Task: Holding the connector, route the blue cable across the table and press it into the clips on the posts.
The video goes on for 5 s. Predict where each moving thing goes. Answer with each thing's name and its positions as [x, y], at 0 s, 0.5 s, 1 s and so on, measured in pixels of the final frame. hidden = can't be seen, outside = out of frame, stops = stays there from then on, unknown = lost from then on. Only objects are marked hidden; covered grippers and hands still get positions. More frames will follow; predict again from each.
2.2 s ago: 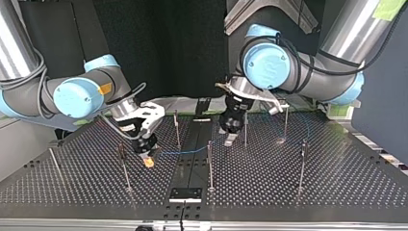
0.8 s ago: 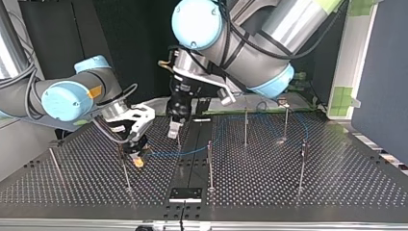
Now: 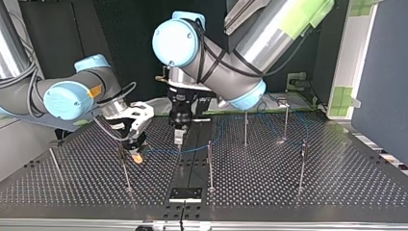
robot's left gripper: [180, 137] [188, 146] [187, 160] [186, 158] [186, 155] [187, 146] [188, 139] [190, 126] [192, 111] [197, 104] [193, 115]
robot's right gripper: [143, 153] [142, 153] [142, 153] [142, 153] [142, 153] [143, 151] [148, 135] [151, 121] [152, 109] [151, 105] [145, 108]

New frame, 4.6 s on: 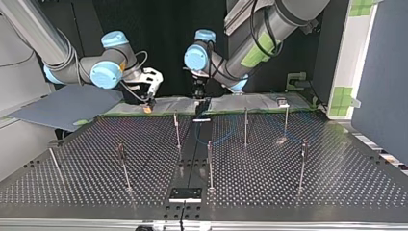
blue cable: [237, 117] [235, 118] [233, 119] [230, 123] [228, 124] stops
robot's left gripper: [196, 105] [193, 118] [195, 127] [198, 135] [196, 135] [192, 128] [190, 123] [181, 110] [160, 105] [152, 93] [157, 100]
robot's right gripper: [150, 105] [144, 109] [138, 113] [131, 126] [124, 129] [123, 129] [123, 129] [122, 129] [118, 129] [118, 126] [116, 126]

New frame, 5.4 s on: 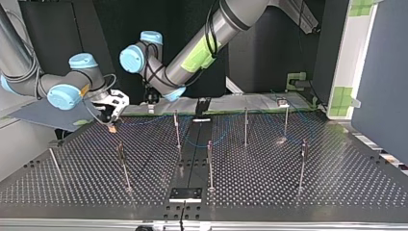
blue cable: [224, 124] [224, 124] [224, 124] [224, 124] [224, 124] [223, 124] [221, 124] [217, 126] [213, 128] stops
robot's left gripper: [152, 109] [154, 116] [152, 123] [159, 126] [156, 127] [155, 127] [156, 130] [154, 131] [137, 144] [134, 152] [142, 144]
robot's right gripper: [117, 125] [118, 125] [116, 125] [118, 125] [117, 125] [116, 126] [109, 137] [97, 146] [82, 151] stops

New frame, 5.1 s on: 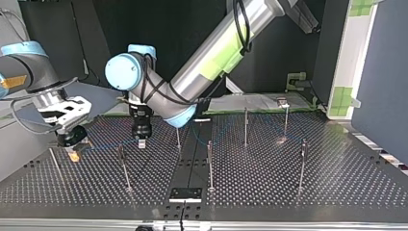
robot's left gripper: [142, 147] [146, 157] [151, 169] [148, 162] [146, 151] [139, 140] [135, 130] [145, 136] [141, 132] [138, 120] [147, 105]

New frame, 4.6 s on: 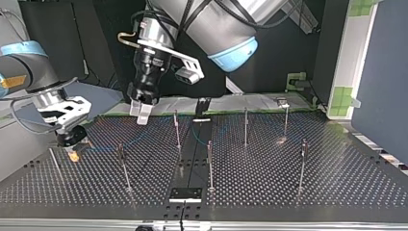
robot's left gripper: [139, 118] [149, 100] [166, 87] [175, 78] [183, 70] [192, 62] [201, 54] [206, 49] stops

